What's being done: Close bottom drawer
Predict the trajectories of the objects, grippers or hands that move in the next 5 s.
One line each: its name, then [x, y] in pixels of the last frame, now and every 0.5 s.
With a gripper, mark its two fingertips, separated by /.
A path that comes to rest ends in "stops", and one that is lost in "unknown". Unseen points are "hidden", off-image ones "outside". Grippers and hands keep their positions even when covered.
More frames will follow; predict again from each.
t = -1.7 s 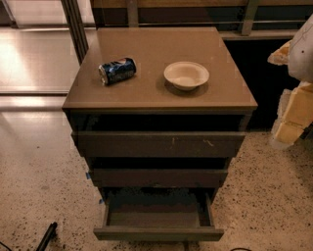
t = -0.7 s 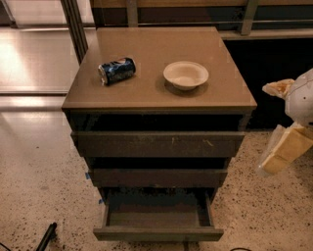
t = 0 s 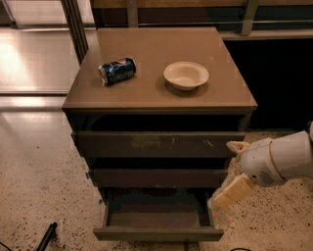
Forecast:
robot gripper with tan fingers: [227, 144]/[210, 205] [219, 157]/[207, 198] [211, 170]/[204, 191] [205, 184]/[202, 190] [203, 200]/[202, 204] [201, 216]/[200, 219] [196, 228]/[196, 232] [193, 236]/[192, 239] [195, 238]/[195, 241] [197, 239]/[197, 243] [198, 239]/[198, 242]

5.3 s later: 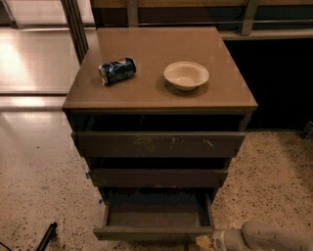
dark gray drawer: [159, 215] [159, 215] [159, 215] [159, 215] [159, 212] [158, 209] [158, 205] [158, 204] [158, 203] stops
robot gripper with tan fingers: [197, 238]/[197, 241] [195, 238]/[195, 241] [195, 238]/[195, 241] [195, 236]/[195, 240] [194, 231]/[194, 234] [193, 224]/[193, 227] [192, 217]/[192, 220] [192, 214]/[192, 217] [192, 211]/[192, 214] [190, 204]/[190, 207] [189, 202]/[189, 205]

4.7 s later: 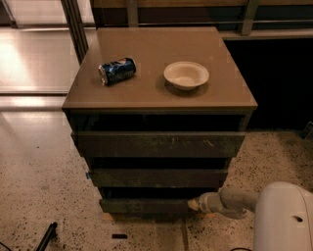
robot gripper with tan fingers: [188, 201]/[188, 204] [189, 203]/[189, 206] [190, 207]/[190, 210] [189, 209]/[189, 212] [187, 208]/[187, 211] [187, 209]/[187, 212] [187, 207]/[187, 210] [187, 202]/[187, 205] [186, 200]/[186, 203] [186, 200]/[186, 202] [189, 203]/[189, 206]

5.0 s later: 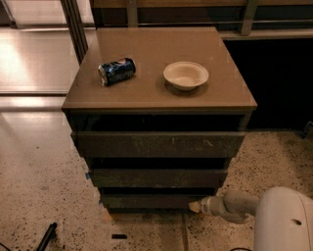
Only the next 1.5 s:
robot gripper with tan fingers: [189, 203]/[189, 206] [192, 207]/[192, 210] [192, 209]/[192, 212] [189, 210]/[189, 213]

